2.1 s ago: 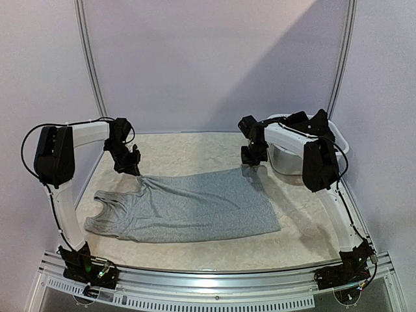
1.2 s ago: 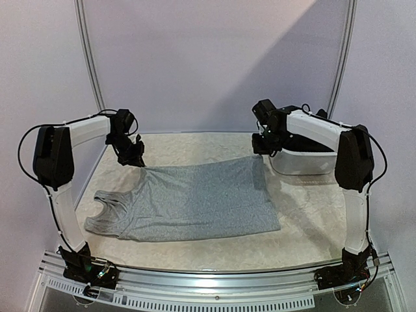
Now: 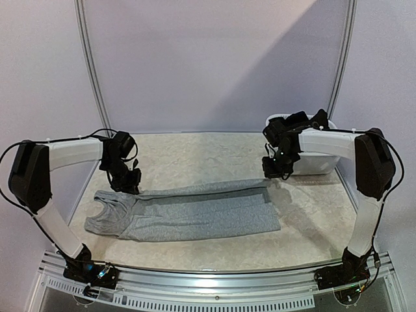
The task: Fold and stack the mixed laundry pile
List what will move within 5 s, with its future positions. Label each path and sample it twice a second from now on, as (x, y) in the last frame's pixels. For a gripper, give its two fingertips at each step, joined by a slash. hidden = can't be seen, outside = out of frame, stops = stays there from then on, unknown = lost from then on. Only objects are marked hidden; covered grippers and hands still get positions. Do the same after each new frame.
grey sleeveless garment: (186, 213) (186, 214) (186, 214) (186, 214) (188, 213) (189, 211) (191, 208) (194, 204) stops
robot's left gripper: (137, 193)/(138, 193) (139, 199)/(140, 199) (131, 201)/(140, 200) (134, 207)/(140, 206) (143, 220)/(146, 219) (158, 203)/(161, 203) (180, 169)/(183, 169) (185, 164)/(191, 163) (164, 154)/(171, 153) (157, 166)/(158, 166) (158, 158)/(160, 157)
robot's right gripper: (270, 176)/(270, 176) (271, 187)/(271, 187) (272, 192)/(278, 191) (256, 176)/(259, 176) (252, 191)/(253, 191) (259, 200)/(260, 199) (244, 217)/(246, 216) (221, 235)/(223, 234) (236, 216)/(238, 215) (235, 197)/(236, 196) (232, 192)/(233, 192)

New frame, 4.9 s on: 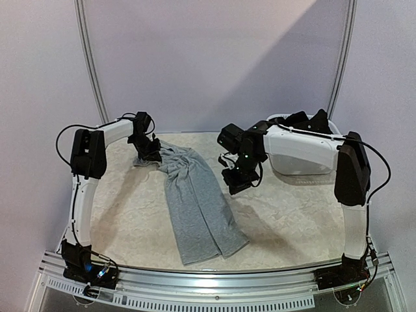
robot's left gripper: (158, 161)/(160, 160) (158, 143)/(160, 141) (147, 133)/(155, 125) (147, 163)/(158, 157) (161, 233)/(172, 232) (182, 248)/(191, 249) (177, 254)/(186, 255) (184, 254)/(185, 254) (183, 255)/(183, 255) (178, 256)/(178, 256) (178, 256)/(178, 256)
robot's right gripper: (232, 193)/(234, 192) (232, 184)/(233, 184) (235, 187)/(242, 186) (240, 201)/(251, 199) (245, 219)/(255, 218) (245, 223)/(254, 223) (245, 225)/(254, 224) (243, 231)/(252, 229) (237, 232)/(246, 230) (236, 235)/(243, 234) (237, 239)/(237, 239)

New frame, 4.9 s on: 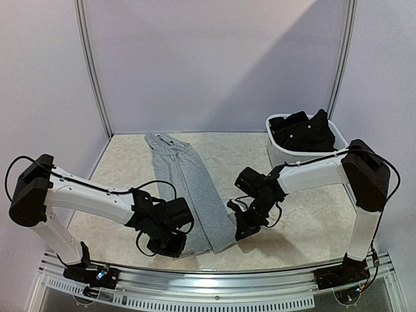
grey sleeveless garment: (190, 200) (189, 207) (187, 213) (182, 201) (180, 193) stops
robot's left gripper: (178, 256)/(178, 256) (175, 264)/(176, 264) (170, 271)/(170, 271) (157, 243)/(157, 243) (149, 222)/(149, 222) (152, 207)/(152, 207) (153, 206)/(153, 206) (155, 208)/(157, 208) (144, 193)/(160, 192) (118, 199)/(143, 195) (106, 205)/(130, 201)
robot's right gripper: (237, 239)/(238, 239) (238, 248)/(238, 248) (244, 245)/(244, 245) (223, 222)/(223, 222) (213, 197)/(213, 197) (210, 185)/(210, 185) (208, 186)/(208, 186) (207, 190)/(209, 191) (203, 179)/(214, 180) (193, 197)/(204, 194) (192, 206)/(203, 203)

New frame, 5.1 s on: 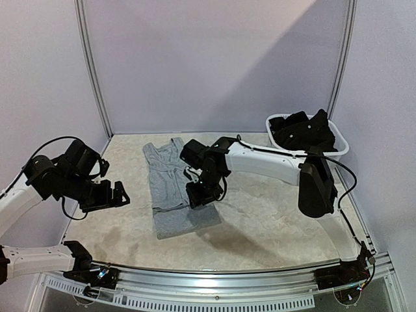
robot's left gripper: (105, 206)/(129, 201) (102, 208)/(126, 203) (102, 209)/(126, 203) (101, 212)/(126, 207) (106, 209)/(131, 205) (127, 203)/(151, 204) (140, 234)/(155, 234) (152, 238)/(163, 236) (156, 239)/(164, 238) (163, 237)/(163, 237) (161, 239)/(161, 239)
robot's right gripper: (192, 207)/(203, 204) (193, 207)/(202, 204) (190, 209)/(198, 207) (191, 199)/(199, 197) (184, 181)/(193, 180) (197, 162)/(208, 161) (222, 205)/(235, 204) (218, 217)/(229, 217) (215, 219)/(222, 219) (217, 222)/(217, 222) (224, 229)/(224, 229)

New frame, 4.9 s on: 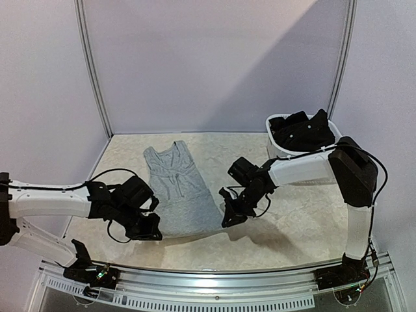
grey sleeveless garment: (182, 194) (181, 200) (178, 189) (181, 184) (182, 178) (182, 175) stops
robot's left gripper: (161, 239)/(161, 239) (151, 239)/(152, 239) (145, 212)/(145, 212) (149, 182)/(149, 182) (148, 169)/(148, 169) (147, 163)/(147, 163) (148, 163)/(148, 163) (149, 165)/(149, 165) (135, 162)/(154, 152) (146, 174)/(162, 167) (155, 184)/(166, 179)
robot's right gripper: (224, 226)/(224, 226) (225, 227)/(225, 227) (212, 184)/(212, 184) (211, 161)/(211, 161) (204, 141)/(204, 141) (198, 143)/(199, 143) (194, 140)/(195, 140) (192, 137)/(193, 138) (191, 140)/(199, 141) (208, 134)/(218, 135) (231, 153)/(241, 153)

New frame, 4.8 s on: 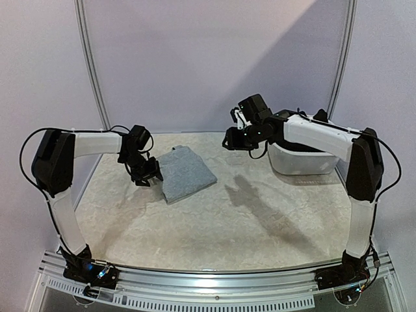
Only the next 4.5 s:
grey sleeveless garment: (181, 174) (180, 172) (171, 168) (152, 163) (140, 161) (139, 161) (137, 159) (132, 156) (125, 155) (125, 155)
robot's left gripper: (150, 185)/(163, 179) (160, 183)/(163, 182) (153, 170)/(154, 170) (130, 160)/(131, 160) (106, 160)/(123, 155) (143, 150)/(157, 144) (152, 157)/(163, 151) (140, 154)/(150, 150) (135, 151)/(146, 147) (150, 156)/(161, 153)
robot's right gripper: (224, 144)/(234, 145) (245, 157)/(255, 157) (251, 162)/(261, 162) (254, 165)/(264, 164) (255, 165)/(265, 165) (255, 165)/(265, 165) (260, 166)/(270, 165) (258, 165)/(268, 164) (254, 163)/(264, 162) (257, 165)/(267, 164)

